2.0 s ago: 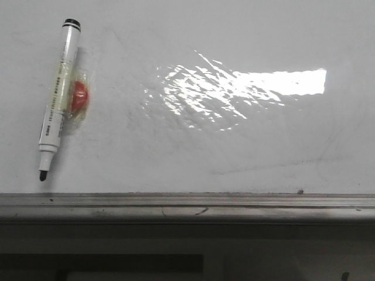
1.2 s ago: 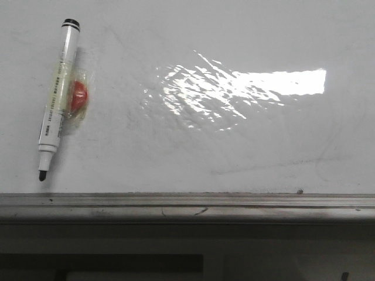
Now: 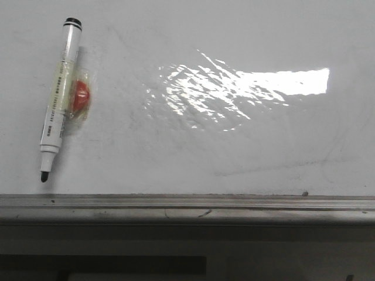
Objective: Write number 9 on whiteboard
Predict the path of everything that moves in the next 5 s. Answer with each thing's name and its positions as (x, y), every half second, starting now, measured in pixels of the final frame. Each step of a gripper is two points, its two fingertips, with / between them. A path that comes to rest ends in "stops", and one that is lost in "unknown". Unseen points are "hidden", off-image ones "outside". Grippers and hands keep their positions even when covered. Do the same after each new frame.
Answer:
white marker with taped red magnet: (61, 98) (61, 98) (61, 98) (83, 89) (115, 72) (141, 64) (144, 62) (142, 65) (139, 73) (175, 56) (237, 23)
left gripper: outside outside (56, 82)/(27, 97) (87, 134)/(63, 123) (97, 144)/(84, 103) (116, 145)/(105, 93) (118, 139)/(108, 88) (117, 142)/(106, 91) (112, 151)/(102, 101) outside outside
right gripper: outside outside outside outside outside (265, 37)/(266, 28) (126, 77)/(158, 67) (121, 77)/(153, 68) (116, 77)/(150, 69) outside outside

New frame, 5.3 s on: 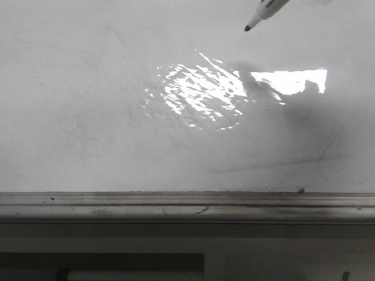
white marker with taped red magnet: (274, 4) (289, 4) (308, 6) (311, 9) (292, 31) (320, 23) (321, 11) (322, 46) (325, 93) (308, 59) (279, 24)
right gripper: outside outside outside outside (287, 20)/(305, 18) (328, 6)/(344, 4) outside outside (324, 84)/(343, 81) outside outside

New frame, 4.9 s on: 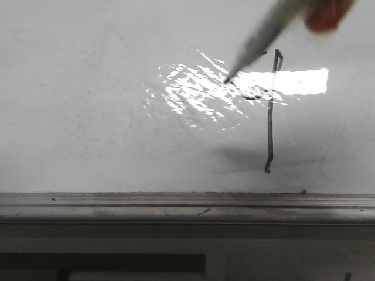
white marker with taped red magnet: (290, 16) (236, 53) (208, 52) (180, 52) (163, 51) (154, 73) (145, 102) (135, 65) (135, 40) (143, 43) (141, 42)
left gripper: outside outside outside (151, 97)/(146, 52) (158, 82)/(145, 37) (143, 111)/(134, 60) (124, 156)/(118, 103) (130, 98)/(115, 79) (144, 59)/(123, 64) (155, 62)/(136, 70) (167, 59)/(139, 71)
right gripper: outside (236, 25)/(259, 25) (202, 28)/(227, 28) (168, 32)/(195, 32) (154, 25)/(181, 26) (141, 23)/(173, 21) outside outside outside outside outside

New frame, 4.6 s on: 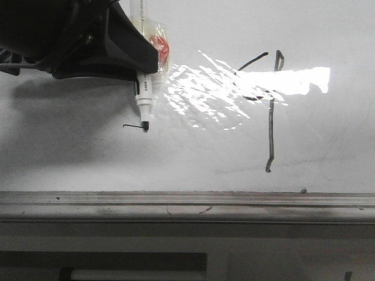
left gripper: (157, 63)/(138, 71) (170, 59)/(139, 71) outside outside outside outside outside outside outside outside outside

